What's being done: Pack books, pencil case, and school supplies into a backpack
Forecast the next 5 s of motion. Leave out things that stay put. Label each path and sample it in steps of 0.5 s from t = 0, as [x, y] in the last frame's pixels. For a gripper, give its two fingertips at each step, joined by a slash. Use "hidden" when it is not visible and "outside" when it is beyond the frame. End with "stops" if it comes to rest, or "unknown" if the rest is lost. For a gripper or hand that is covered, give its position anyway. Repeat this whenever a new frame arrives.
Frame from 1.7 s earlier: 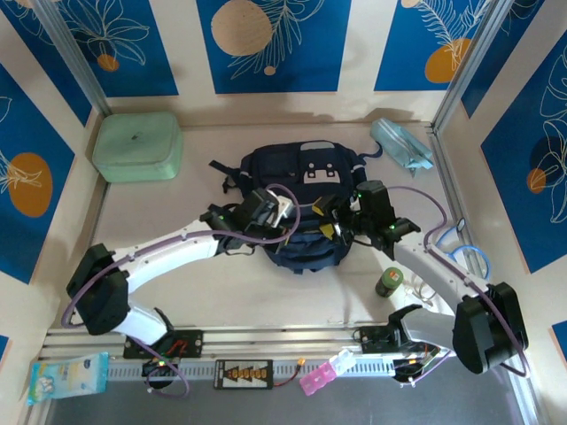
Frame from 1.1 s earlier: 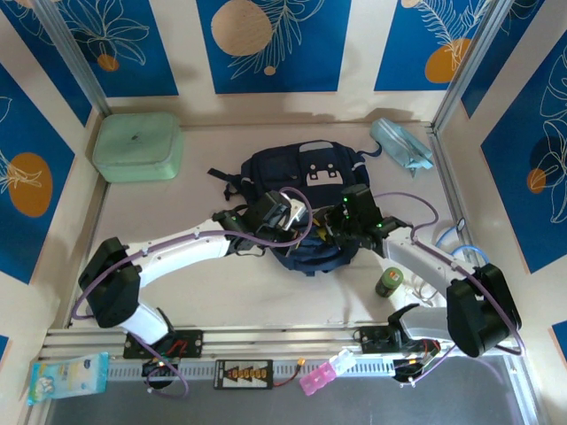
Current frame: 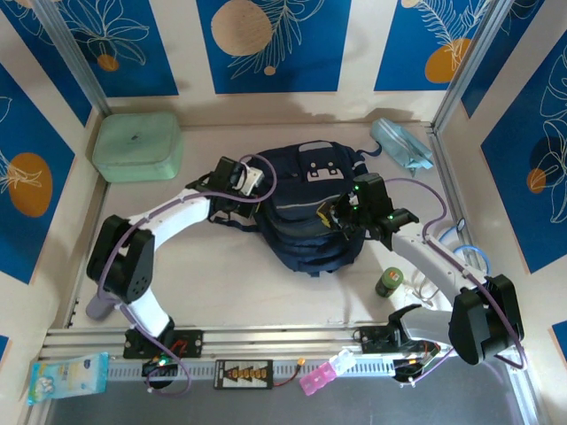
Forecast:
navy blue backpack: [307, 204] [287, 197] [278, 194] stops
light blue pencil case: [401, 145] [401, 145] [401, 145] [401, 145] [401, 145] [400, 145] [392, 149] [370, 173] [368, 205] stops
left gripper: [257, 204]/[255, 208] [242, 203]/[241, 207] [232, 197]/[230, 202] [223, 188]/[221, 194] [231, 185]/[229, 191] [231, 185]/[229, 191] [234, 185]/[233, 191] [237, 187]/[236, 193] [242, 189]/[240, 195] [246, 188]/[245, 194] [250, 186]/[248, 192]
right gripper: [318, 212]/[321, 217] [295, 208]/[301, 217] [316, 188]/[327, 200] [367, 158]/[384, 173] [390, 147]/[415, 174] [402, 141]/[420, 169] [402, 154]/[411, 169] [381, 178]/[390, 193] [379, 209]/[389, 225] [375, 191]/[395, 215] [380, 189]/[405, 204]

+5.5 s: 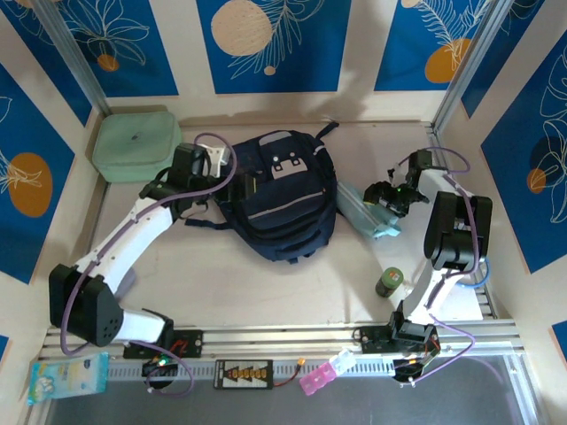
light blue pencil case: [366, 210] [368, 203] [371, 199] [370, 201] [370, 202] [370, 201] [333, 218] [310, 209] [299, 196] [291, 191] [282, 186]
left gripper: [256, 183]/[254, 189] [274, 195]/[270, 201] [289, 219]/[282, 221] [292, 226]/[286, 226] [289, 219]/[286, 221] [284, 197]/[281, 199] [291, 184]/[287, 187] [293, 179]/[290, 183] [294, 176]/[290, 180] [294, 171]/[291, 175] [295, 166]/[292, 170]
right gripper: [365, 197]/[390, 211] [372, 200]/[386, 208] [377, 201]/[384, 208] [376, 204]/[382, 210] [376, 205]/[382, 211] [377, 205]/[383, 212] [341, 221]/[348, 228] [319, 211]/[325, 217] [307, 199]/[313, 206] [299, 195]/[304, 202] [290, 192]/[295, 199]

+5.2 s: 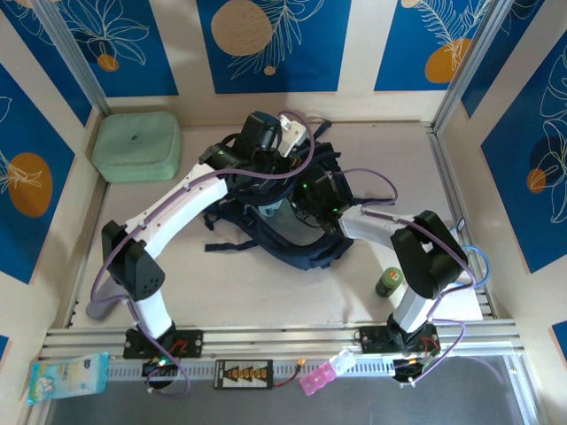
navy blue backpack: [284, 198] [284, 198] [284, 198] [285, 200] [284, 200] [284, 200] [285, 200] [279, 190] [276, 183] stops
left gripper: [295, 164]/[292, 168] [295, 163]/[292, 167] [295, 166]/[292, 170] [317, 191]/[299, 194] [255, 183]/[243, 195] [246, 191]/[241, 201] [242, 195]/[243, 202] [242, 194]/[243, 199] stops
right gripper: [286, 190]/[291, 197] [280, 200]/[288, 208] [308, 193]/[314, 215] [356, 203]/[368, 222] [325, 207]/[344, 224] [307, 212]/[329, 230] [302, 210]/[323, 226] [307, 181]/[326, 198] [296, 180]/[311, 197] [258, 190]/[271, 210] [231, 191]/[244, 213]

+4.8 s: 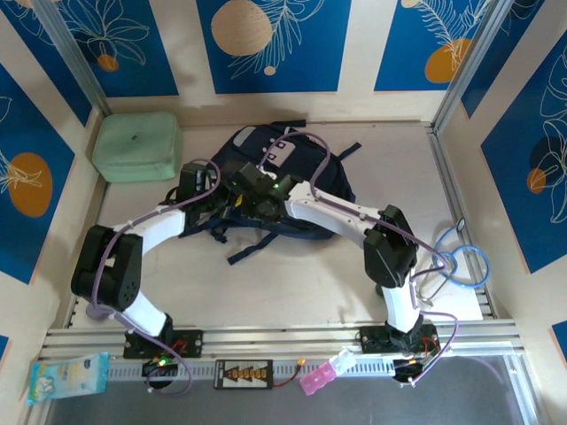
right gripper: [229, 189]/[243, 212] [233, 194]/[247, 213] [238, 202]/[250, 216] [249, 208]/[259, 218] [254, 210]/[262, 219] [252, 210]/[259, 219] [252, 211]/[258, 219] [255, 213]/[259, 219] [256, 213]/[259, 219] [256, 214]/[259, 219] [260, 216]/[262, 220]

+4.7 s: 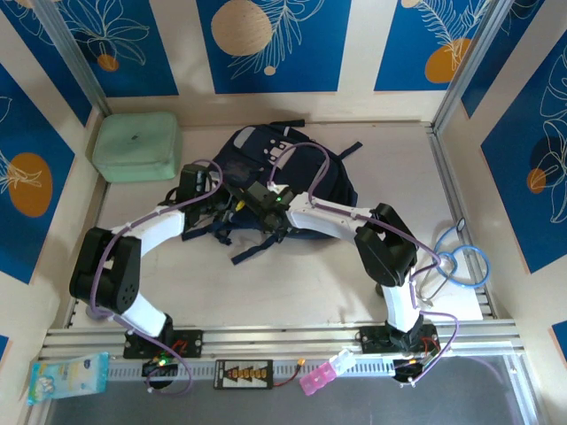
navy blue backpack: [280, 183] [280, 183] [277, 184] [274, 184] [272, 184] [274, 183] [273, 182] [264, 183] [259, 183] stops
left gripper: [246, 193]/[247, 197] [245, 194]/[246, 198] [238, 195]/[239, 199] [236, 194]/[237, 198] [233, 194]/[234, 198] [235, 189]/[236, 194] [231, 184]/[229, 191] [223, 189]/[214, 203] [229, 197]/[224, 210] [231, 200]/[229, 211] [232, 201]/[231, 210]
right gripper: [257, 215]/[260, 219] [261, 217]/[264, 220] [296, 221]/[299, 225] [291, 220]/[294, 224] [287, 223]/[290, 227] [290, 225]/[292, 229] [287, 226]/[288, 231] [261, 223]/[262, 228] [245, 221]/[246, 225] [243, 220]/[244, 225] [252, 220]/[253, 225]

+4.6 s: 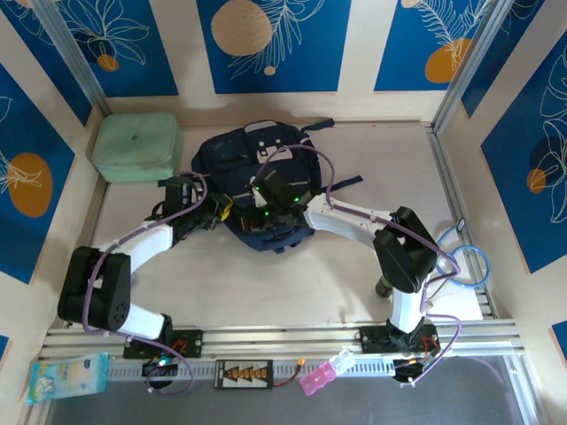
navy blue backpack: [259, 183] [259, 183] [259, 183] [261, 183] [269, 186] [280, 191] stops
left gripper: [231, 200]/[229, 211] [232, 202]/[231, 210] [233, 203]/[233, 209] [235, 204]/[235, 209] [238, 200]/[238, 205] [231, 190]/[228, 198] [224, 191]/[215, 204] [238, 206]/[234, 215] [243, 209]/[243, 214] stops
right gripper: [243, 220]/[244, 225] [254, 220]/[255, 225] [265, 220]/[266, 225] [278, 217]/[279, 222] [291, 215]/[292, 220] [274, 221]/[275, 225] [250, 222]/[251, 226] [245, 221]/[246, 225] [254, 227]/[255, 232] [281, 226]/[282, 230] [302, 212]/[303, 217]

